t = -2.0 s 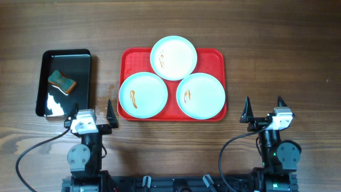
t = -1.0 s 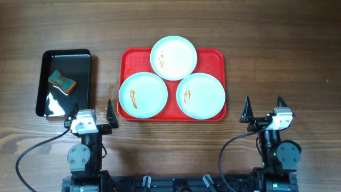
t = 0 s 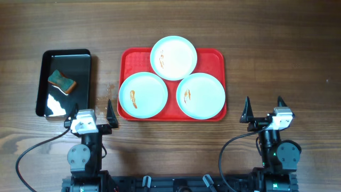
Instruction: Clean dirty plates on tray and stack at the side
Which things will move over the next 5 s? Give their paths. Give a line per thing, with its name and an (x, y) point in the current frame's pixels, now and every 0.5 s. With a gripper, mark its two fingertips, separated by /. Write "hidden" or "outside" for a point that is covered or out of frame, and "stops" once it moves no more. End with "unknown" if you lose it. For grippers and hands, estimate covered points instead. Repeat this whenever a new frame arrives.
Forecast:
robot's left gripper: (77, 104)/(107, 101) (77, 104)/(107, 101) (77, 104)/(107, 101) (114, 101)/(138, 115) (117, 101)/(138, 117) (90, 100)/(115, 91) (86, 91)/(109, 75) (50, 74)/(69, 53) (54, 83)/(66, 66) (59, 91)/(69, 78) (64, 85)/(64, 85)

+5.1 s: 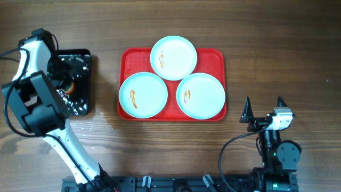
green and orange sponge: (63, 83) (66, 84) (67, 83) (69, 82) (70, 83) (70, 83) (70, 83) (72, 83) stops
robot's left gripper: (65, 86)/(65, 86) (61, 94)/(75, 75) (72, 88)/(74, 85) (70, 93)/(80, 76) (61, 85)/(72, 68) (66, 77)/(66, 77) (61, 90)/(74, 69) (68, 91)/(78, 75) (72, 84)/(74, 81) (67, 92)/(79, 73) (74, 84)/(74, 83)

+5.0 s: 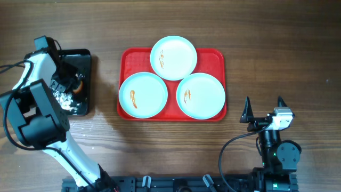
green and orange sponge: (73, 83) (62, 68) (59, 61) (59, 58) (56, 50) (61, 55) (66, 63) (65, 63) (60, 55) (54, 45) (65, 60)
robot's left gripper: (74, 84)/(74, 83) (64, 71)/(64, 71) (51, 59)/(51, 59) (55, 52)/(55, 52) (64, 62)/(64, 62) (40, 35)/(40, 35) (61, 56)/(61, 56) (63, 64)/(64, 64) (37, 32)/(37, 32) (58, 55)/(58, 55) (65, 66)/(65, 66)

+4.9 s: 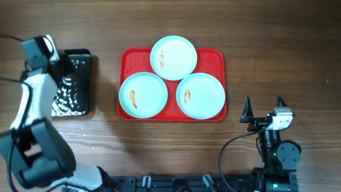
green and orange sponge: (66, 62) (58, 48) (55, 40) (66, 49) (74, 57) (64, 57) (66, 59) (67, 61) (69, 61) (76, 60) (80, 60)
robot's left gripper: (63, 64)/(63, 64) (46, 49)/(46, 49) (33, 25)/(33, 25) (80, 55)/(80, 55) (75, 56)/(75, 56) (62, 58)/(63, 58) (65, 59)/(65, 59) (67, 62)/(67, 62) (67, 62)/(68, 62) (75, 61)/(75, 61) (80, 60)/(81, 60)
robot's right gripper: (248, 97)/(278, 97) (248, 97)/(278, 97) (248, 97)/(278, 97) (248, 97)/(278, 97) (245, 97)/(273, 95) (270, 102)/(285, 88) (225, 59)/(245, 50) (174, 60)/(185, 55) (158, 80)/(169, 78) (163, 83)/(169, 83) (158, 89)/(164, 88)

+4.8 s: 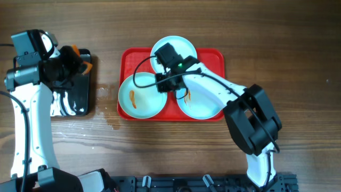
green and orange sponge: (79, 60) (81, 60) (81, 60) (103, 67) (127, 82) (132, 87) (136, 90) (136, 91) (136, 87) (139, 86) (143, 90)
robot's left gripper: (79, 60)/(79, 60) (80, 60)/(81, 60) (81, 60)/(81, 60) (103, 65)/(103, 65) (131, 81)/(131, 81) (135, 85)/(144, 82) (129, 86)/(137, 83) (132, 89)/(134, 88) (135, 83)/(135, 83) (139, 82)/(139, 82) (148, 85)/(148, 85)
robot's right gripper: (159, 88)/(165, 87) (160, 88)/(166, 87) (163, 89)/(167, 89) (164, 88)/(164, 88) (166, 87)/(166, 87) stops

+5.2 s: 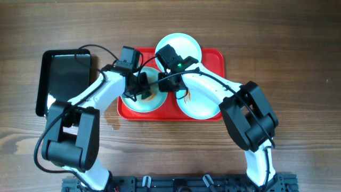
green and orange sponge: (145, 91) (136, 92) (139, 92) (144, 93) (131, 94) (134, 89) (142, 95) (133, 85) (123, 76) (95, 68) (70, 70)
light blue plate with thick sauce smear: (144, 90) (143, 90) (143, 90) (143, 90) (143, 90) (142, 90) (142, 91) (142, 88) (141, 85) (148, 75) (145, 67)
robot's left gripper: (144, 88)/(144, 88) (130, 89)/(130, 89) (133, 87)/(133, 87) (144, 90)/(144, 90) (122, 92)/(122, 92) (129, 85)/(129, 85) (140, 92)/(140, 92) (121, 93)/(121, 93) (119, 75)/(119, 75) (90, 66)/(90, 66) (63, 70)/(63, 70)
robot's right gripper: (166, 87)/(166, 87) (166, 88)/(166, 88) (166, 88)/(166, 88) (166, 88)/(166, 88) (165, 88)/(165, 88) (165, 88)/(165, 88) (165, 88)/(165, 88) (165, 89)/(165, 89) (164, 84)/(164, 84) (171, 70)/(171, 70) (168, 58)/(168, 58)

